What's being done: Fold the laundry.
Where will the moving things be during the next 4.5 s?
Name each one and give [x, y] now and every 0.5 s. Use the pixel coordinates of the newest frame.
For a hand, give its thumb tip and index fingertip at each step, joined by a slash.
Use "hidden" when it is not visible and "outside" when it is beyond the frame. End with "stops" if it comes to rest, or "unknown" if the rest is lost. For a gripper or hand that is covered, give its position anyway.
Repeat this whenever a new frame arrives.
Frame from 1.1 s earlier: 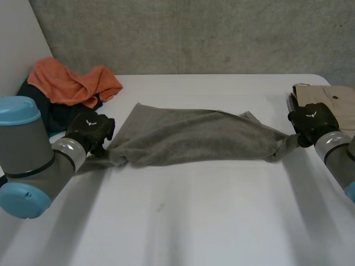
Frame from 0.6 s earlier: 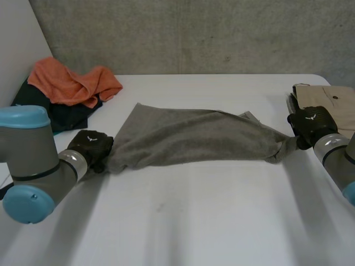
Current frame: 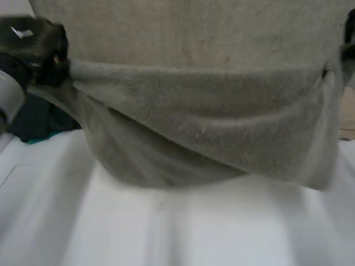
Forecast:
gray towel: [202, 122] [186, 151] [179, 164] [183, 166] [203, 163] [215, 28] [202, 104] [201, 126] [203, 137] [206, 162]
left robot hand: [64, 78]/[67, 68] [86, 101]/[89, 91] [100, 110]/[104, 99] [104, 115]/[109, 104] [108, 164]/[115, 156] outside [118, 137]/[122, 128] [118, 133]/[122, 125] [113, 157]/[120, 148] [104, 207]/[115, 198]
right robot hand: [343, 55]/[346, 42] [315, 87]/[317, 52] [288, 149]/[282, 118] [259, 183]/[252, 170] [306, 177]/[296, 165] outside [267, 151]/[261, 135] [279, 157]/[273, 138] [305, 169]/[297, 159] [338, 198]/[325, 187]

